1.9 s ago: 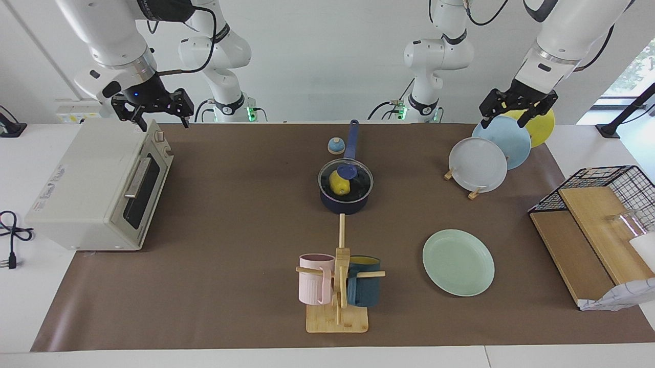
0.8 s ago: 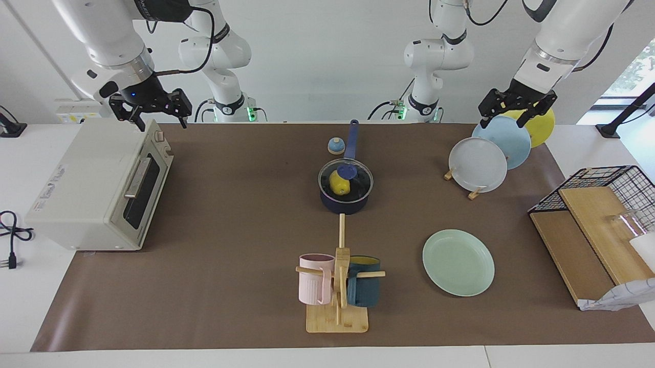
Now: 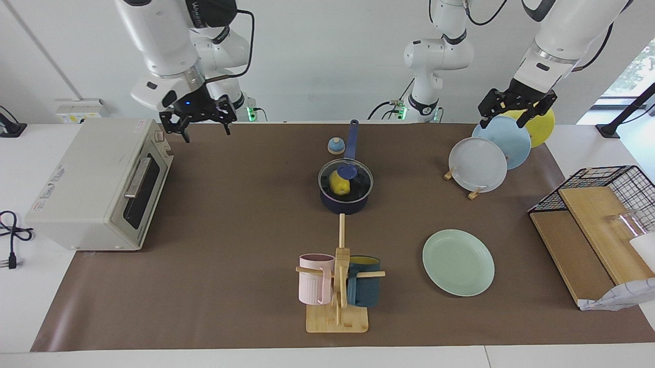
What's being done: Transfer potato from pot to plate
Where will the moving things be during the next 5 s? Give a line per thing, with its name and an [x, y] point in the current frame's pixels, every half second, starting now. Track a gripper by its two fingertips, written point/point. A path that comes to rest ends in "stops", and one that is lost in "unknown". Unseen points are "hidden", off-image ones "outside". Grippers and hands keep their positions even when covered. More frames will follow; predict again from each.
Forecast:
glass lid with blue knob: [346, 180] [346, 180] [346, 180] [346, 180] [346, 180] [346, 180] [346, 179] [316, 190] [264, 211] [214, 227] [202, 228]
robot's left gripper: [486, 126]/[520, 125] [491, 129]/[510, 128] [500, 129]/[500, 129] [491, 129]/[510, 128] [486, 126]/[520, 125] [486, 126]/[520, 125] [486, 126]/[519, 125] [485, 127]/[519, 126] [419, 137]/[450, 133] [340, 165]/[366, 159] [337, 183]/[362, 177]
robot's right gripper: [188, 140]/[226, 133] [296, 142]/[329, 137] [331, 160]/[361, 155] [334, 170]/[362, 166] [334, 174]/[362, 171] [337, 176]/[358, 173] [338, 176]/[357, 173] [323, 176]/[344, 174] [252, 204]/[275, 199] [199, 225]/[222, 218] [189, 225]/[210, 219]

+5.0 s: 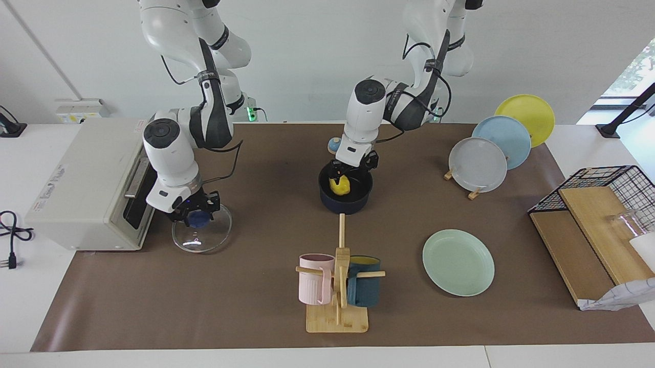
yellow potato: [340, 183] [340, 183] [340, 183] [340, 183] [340, 184] [368, 174] [432, 178] [453, 229] [461, 255] [460, 258] [456, 261]
robot's left gripper: [337, 183]/[362, 177] [333, 187]/[357, 179] [330, 185]/[354, 178] [328, 185]/[351, 177] [332, 186]/[346, 181] [334, 181]/[348, 176] [429, 177]/[445, 173] [461, 237]/[477, 234] [457, 255]/[472, 252] [455, 256]/[471, 254] [452, 256]/[479, 253]
robot's right gripper: [189, 225]/[210, 219] [188, 225]/[209, 219] [186, 224]/[208, 219] [185, 227]/[206, 222] [182, 227]/[209, 221] [169, 208]/[202, 201] [150, 155]/[188, 149] [153, 150]/[192, 144] [153, 148]/[191, 143] [143, 147]/[181, 143] [141, 149]/[180, 145]

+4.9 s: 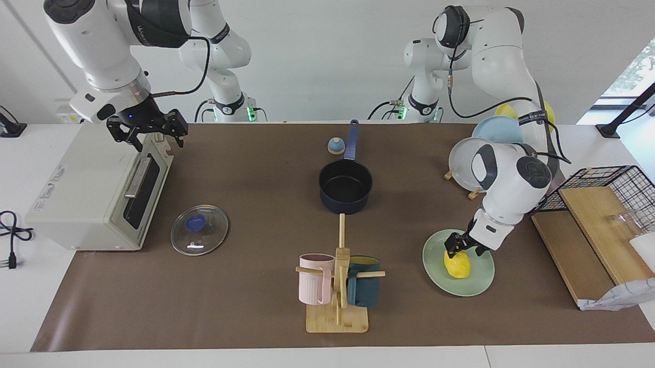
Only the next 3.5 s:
robot's left gripper: [452, 256]/[477, 254] [478, 237]/[507, 233] [509, 159]/[541, 155] [498, 130]/[530, 127] stops

